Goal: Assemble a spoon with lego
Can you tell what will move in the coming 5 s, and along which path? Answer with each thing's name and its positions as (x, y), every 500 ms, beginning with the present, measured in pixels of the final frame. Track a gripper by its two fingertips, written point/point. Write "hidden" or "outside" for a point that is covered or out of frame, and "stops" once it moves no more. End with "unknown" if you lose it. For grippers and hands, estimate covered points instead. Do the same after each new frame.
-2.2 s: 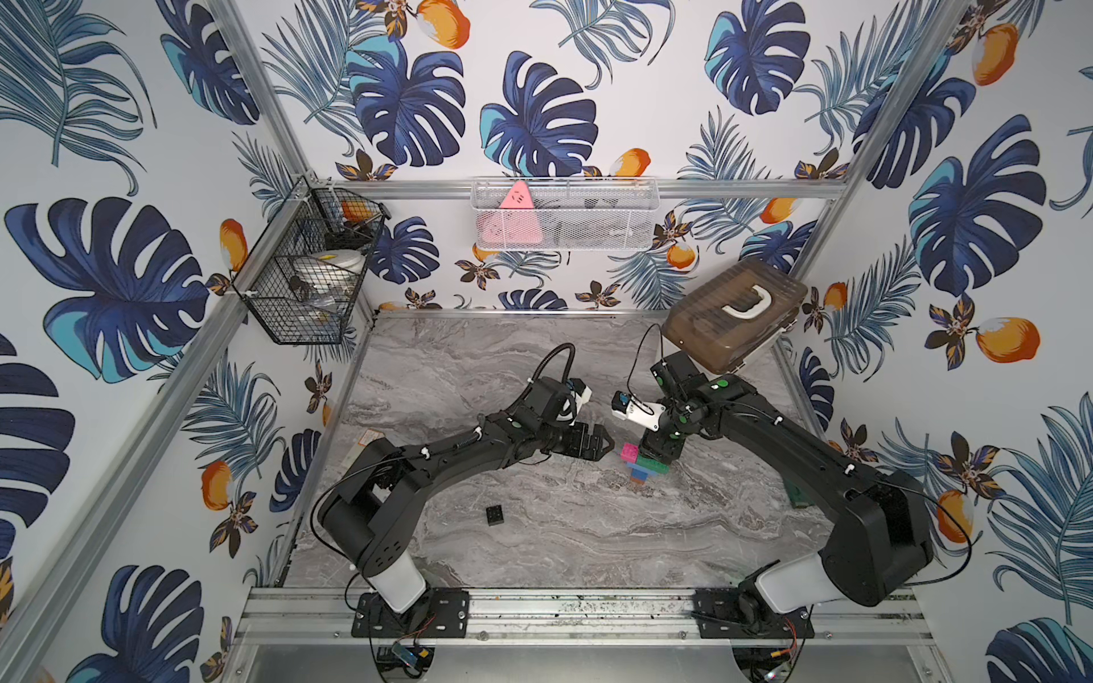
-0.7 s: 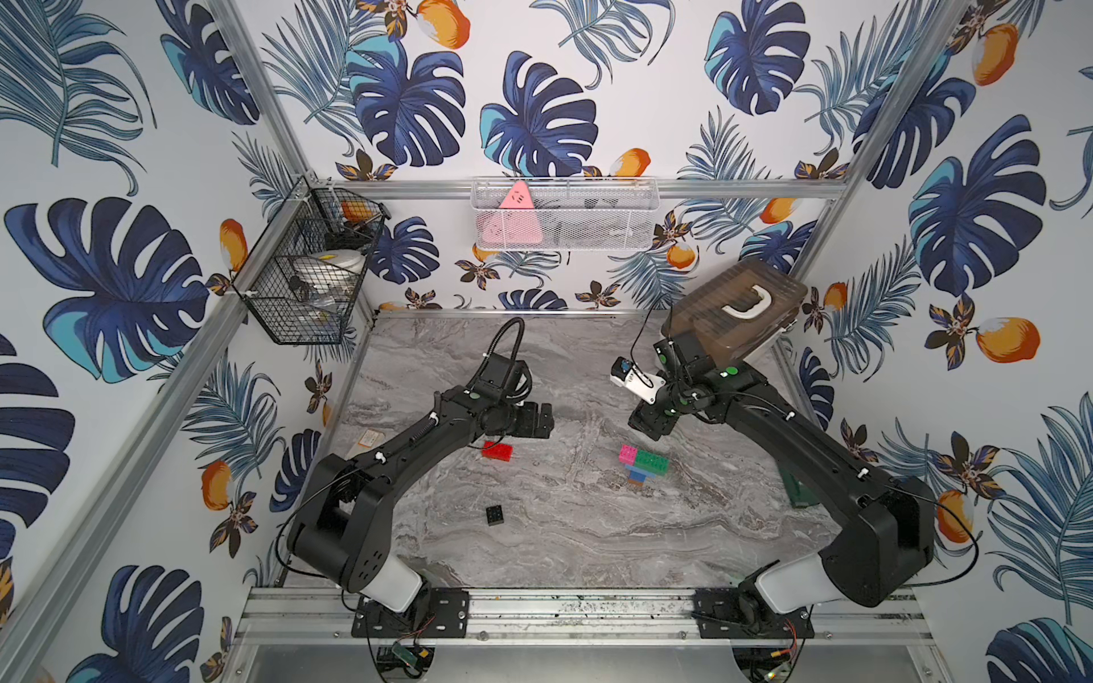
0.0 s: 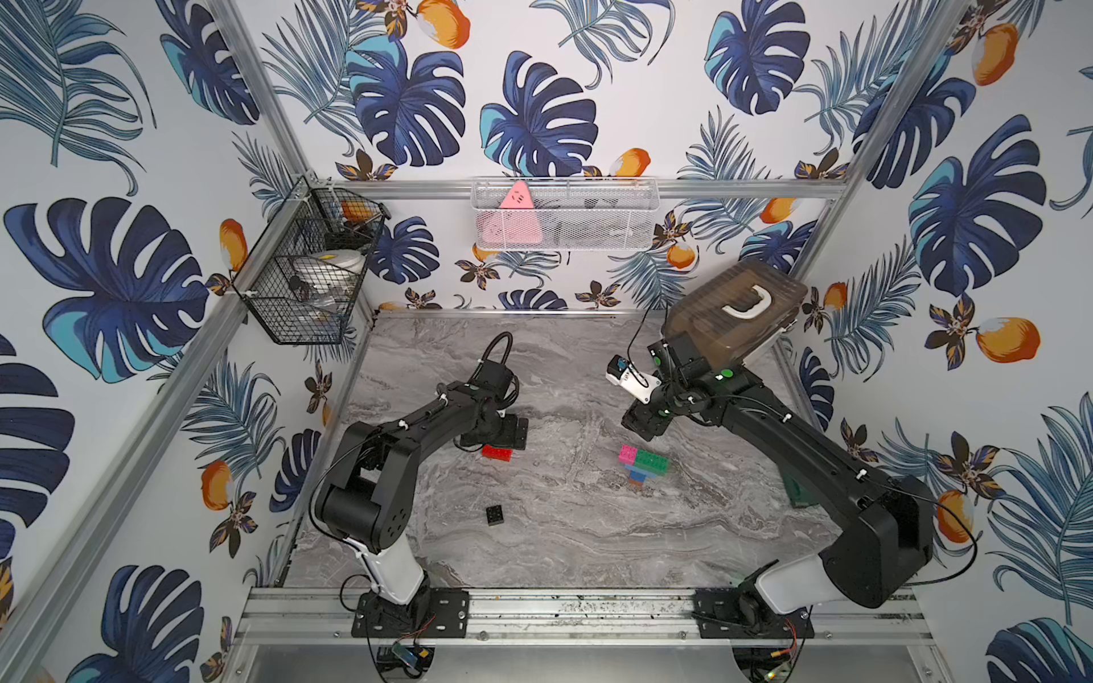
red lego brick: (497, 451) (506, 459) (515, 467) (523, 473) (524, 473) (526, 471) (529, 470) (531, 470) (533, 465) (563, 445) (620, 428)
robot's left gripper: (482, 440)/(522, 442) (519, 455)/(558, 462) (470, 406)/(515, 408) (442, 446)/(489, 446) (441, 447)/(488, 444) (445, 446)/(492, 444) (446, 447)/(493, 444) (448, 447)/(494, 444) (448, 447)/(494, 444) (456, 446)/(501, 442) (478, 443)/(520, 441)
robot's right gripper: (624, 424)/(644, 396) (619, 426)/(638, 397) (556, 431)/(579, 410) (526, 472)/(553, 460) (516, 478)/(539, 469) (520, 471)/(538, 464) (523, 468)/(536, 462) (524, 469)/(538, 462) (527, 469)/(539, 463) (541, 439)/(553, 431) (623, 429)/(633, 420)

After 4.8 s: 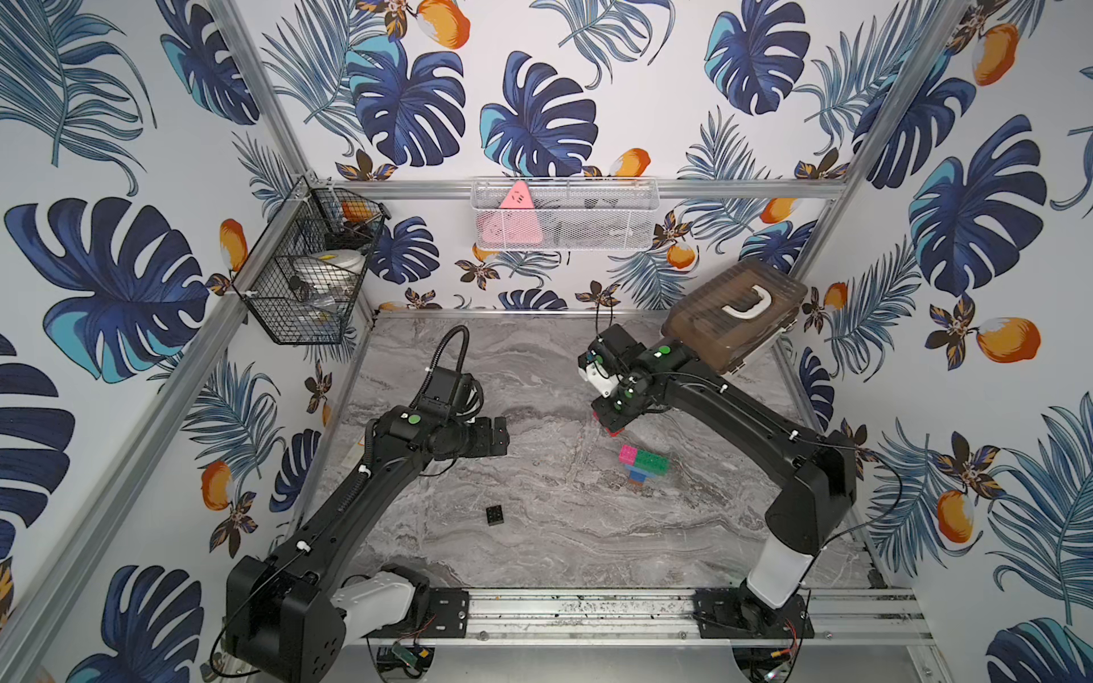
red lego brick: (606, 420) (635, 438) (643, 447) (647, 454) stops
robot's left gripper: (465, 444)/(509, 440) (493, 442)/(534, 440) (508, 442)/(548, 442) stops
robot's right gripper: (604, 421)/(615, 413) (630, 441)/(638, 431) (648, 453)/(653, 440) (646, 460)/(651, 447) (645, 462)/(650, 449) (643, 460)/(648, 447) (642, 461)/(647, 448) (642, 464)/(647, 451) (640, 463)/(644, 450) (647, 466)/(652, 450) (644, 467)/(653, 445)

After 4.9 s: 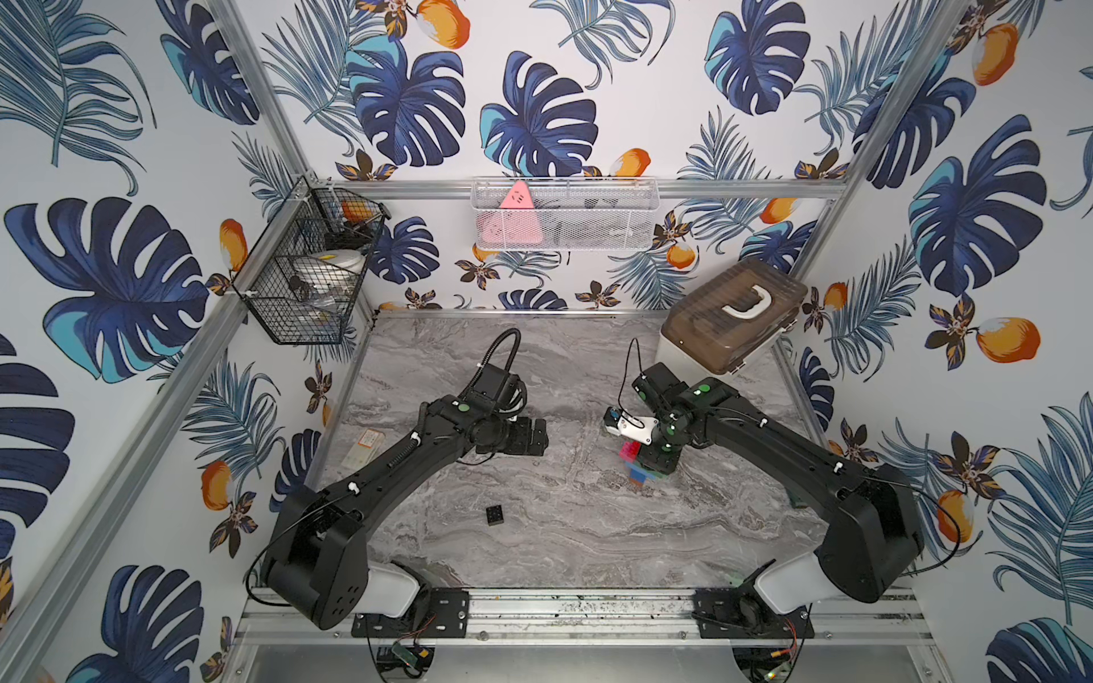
small black lego brick: (494, 514) (494, 514) (494, 514) (494, 514) (550, 493) (562, 488) (562, 488) hidden hidden hidden hidden
robot's left gripper: (506, 442)/(548, 443) (493, 455)/(537, 461) (479, 503)/(522, 508) (487, 516)/(507, 517) (543, 494)/(556, 495) (543, 474)/(572, 479) (481, 454)/(514, 455) (477, 472)/(510, 472) stops
robot's right gripper: (645, 467)/(653, 446) (639, 462)/(649, 437) (614, 437)/(629, 413) (612, 435)/(627, 410) (613, 435)/(629, 411) (616, 434)/(632, 410) (572, 488)/(585, 463) (559, 503)/(571, 480) (559, 500)/(568, 480) (560, 495)/(565, 485) (587, 458)/(593, 446)

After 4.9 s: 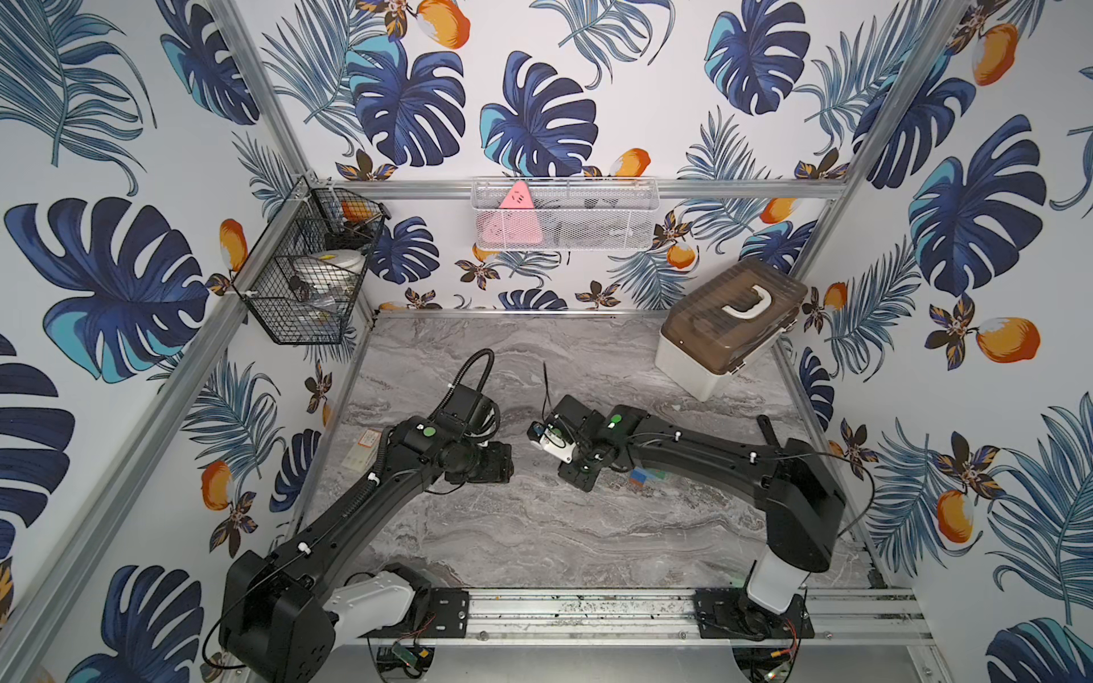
robot's left gripper: (481, 471)/(513, 470) (511, 474)/(541, 476) (527, 473)/(557, 475) stops
robot's right gripper: (569, 474)/(575, 462) (636, 443)/(644, 431) (646, 447)/(654, 436) (649, 455)/(657, 443) stops

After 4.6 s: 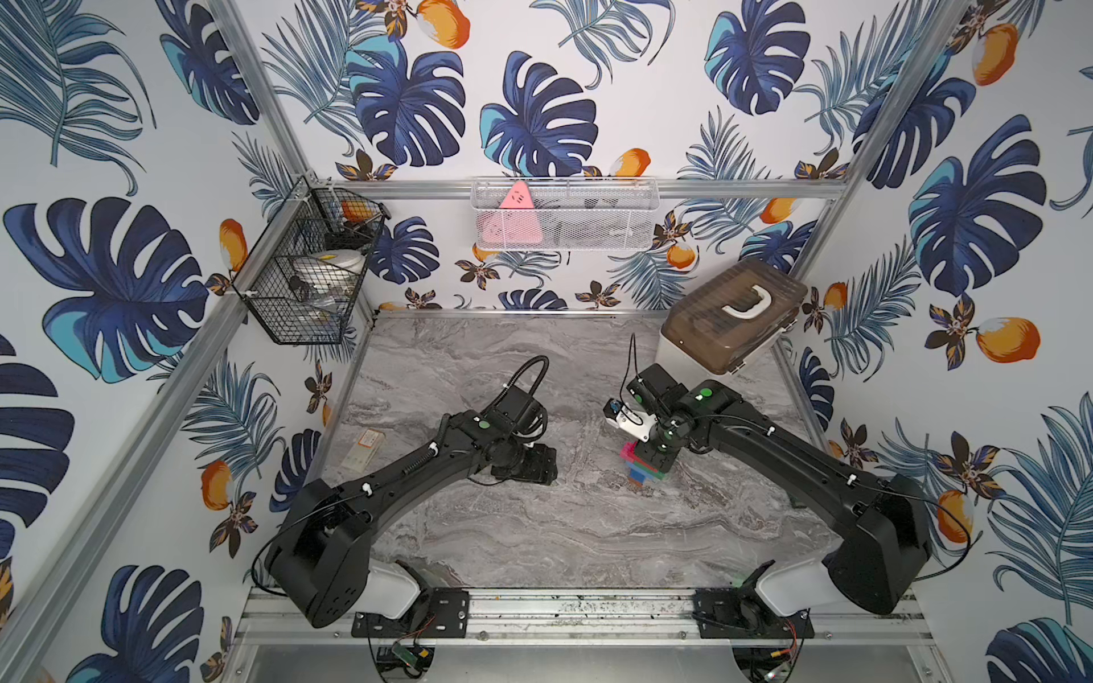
red lego brick: (644, 456) (644, 456) (644, 456) (644, 456) (645, 457) (647, 458) (647, 458) (647, 458) (647, 458) (640, 453) (620, 443)
small black lego brick: (649, 454) (649, 454) (649, 454) (649, 454) (649, 454) (649, 454) hidden hidden hidden hidden (623, 437)
multicoloured lego stack: (640, 468) (640, 468) (640, 468) (641, 468) (642, 468) (644, 469) (644, 470) (644, 470) (643, 470) (632, 464) (608, 450)
robot's right gripper: (645, 458)/(652, 446) (643, 459)/(650, 447) (645, 461)/(652, 450) (645, 459)/(652, 447) (647, 468)/(657, 451) (643, 468)/(656, 448) (641, 468)/(657, 446) (634, 464)/(651, 445) (637, 469)/(651, 453) (639, 466)/(648, 456) (618, 450)/(629, 445)

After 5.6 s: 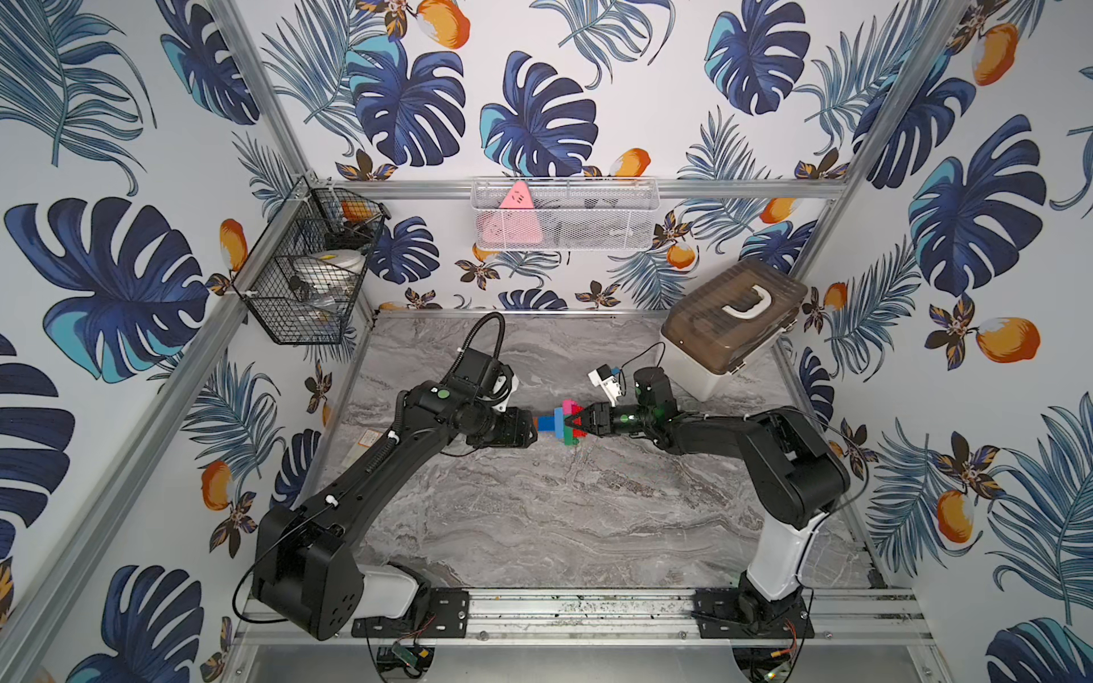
red lego brick: (576, 422) (569, 415) (567, 420) (565, 427) (576, 410) (578, 407) (579, 403) (570, 398) stops
small black lego brick: (584, 420) (577, 415) (576, 420) (572, 425) (581, 405) (583, 402) (582, 398) (568, 391) stops
robot's left gripper: (506, 438)/(536, 437) (505, 434)/(535, 433) (506, 433)/(536, 431) (507, 432)/(537, 431) (518, 408)/(546, 405) (532, 397)/(563, 392) (552, 428)/(583, 425) (553, 432)/(585, 430) (461, 401)/(501, 406) (442, 418)/(482, 423) (430, 411)/(471, 411)
robot's right gripper: (567, 421)/(572, 422) (559, 412)/(560, 415) (559, 417)/(559, 421) (559, 413)/(562, 420) (558, 397)/(577, 403) (582, 390)/(610, 395) (617, 370)/(651, 369) (648, 371)/(684, 372) (688, 421)/(732, 426) (690, 411)/(733, 417) (685, 406)/(726, 410)

